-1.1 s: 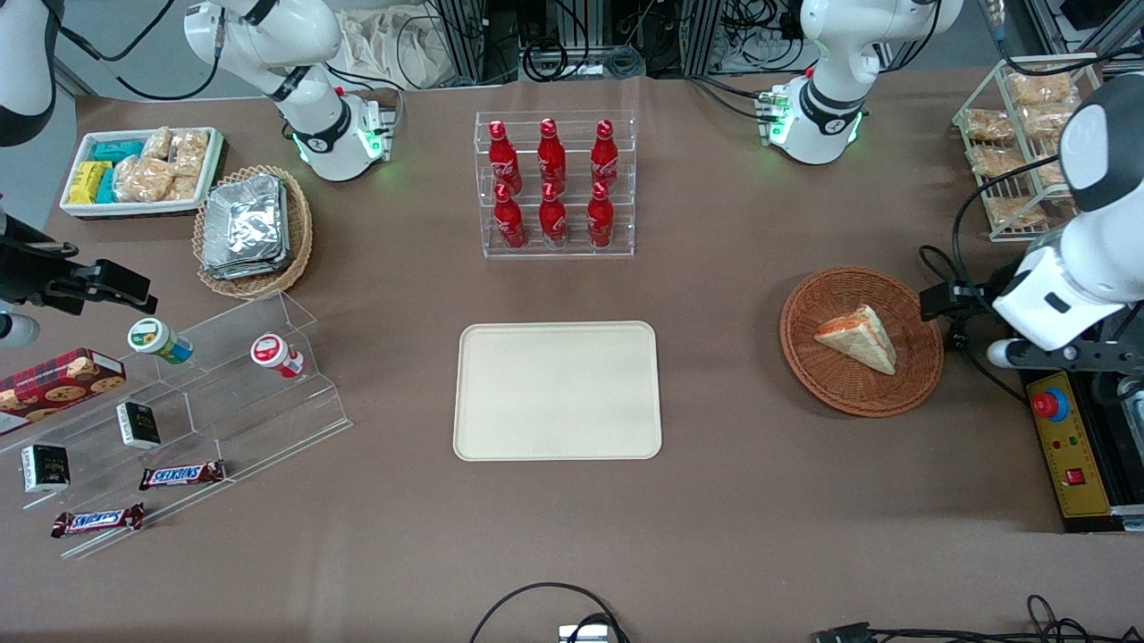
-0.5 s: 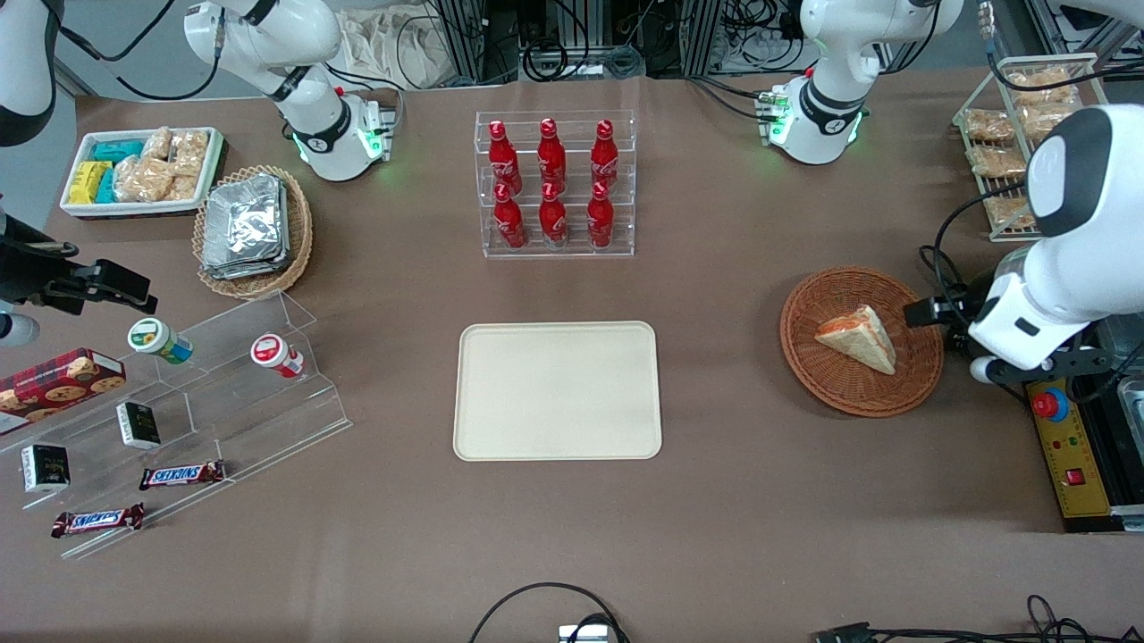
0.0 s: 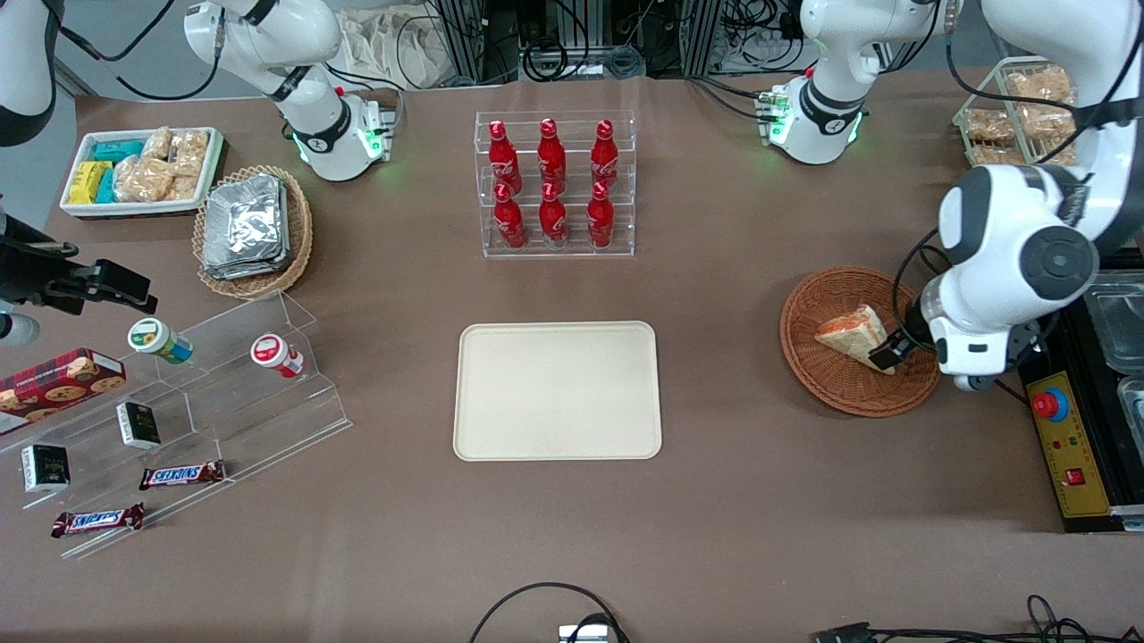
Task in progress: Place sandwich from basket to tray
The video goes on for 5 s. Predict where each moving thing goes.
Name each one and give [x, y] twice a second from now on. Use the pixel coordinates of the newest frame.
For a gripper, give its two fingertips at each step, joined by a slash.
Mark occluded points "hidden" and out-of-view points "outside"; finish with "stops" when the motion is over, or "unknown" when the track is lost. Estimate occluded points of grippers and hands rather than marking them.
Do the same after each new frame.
triangular sandwich: [860, 338] [860, 338] [860, 338] [860, 338] [858, 339] [854, 342] [771, 344] [681, 347] hidden hidden [627, 377]
gripper: [877, 355]/[913, 317] [859, 340]/[884, 300] [860, 343]/[882, 303] [854, 348]/[873, 310] [862, 341]/[869, 326] [880, 340]/[887, 331] [765, 321]/[777, 318] [673, 348]/[684, 348] [640, 356]/[648, 356] [625, 368]/[663, 368] [681, 347]/[733, 341]

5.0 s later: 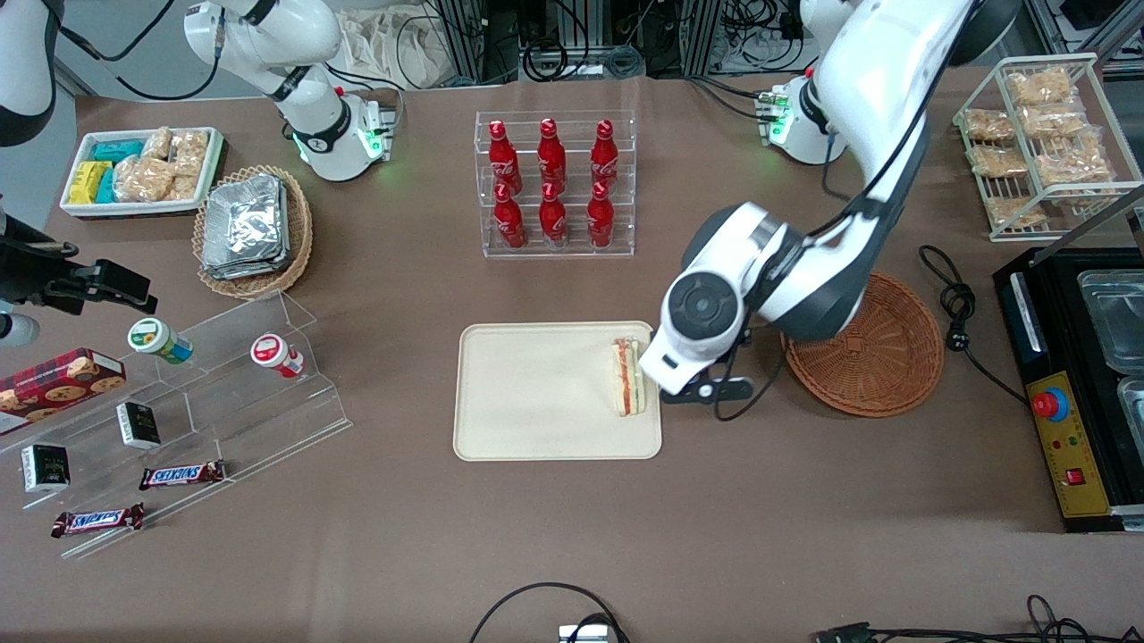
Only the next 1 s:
gripper: [676, 348]/[728, 344] [778, 292]/[836, 285] [877, 269]/[943, 268]

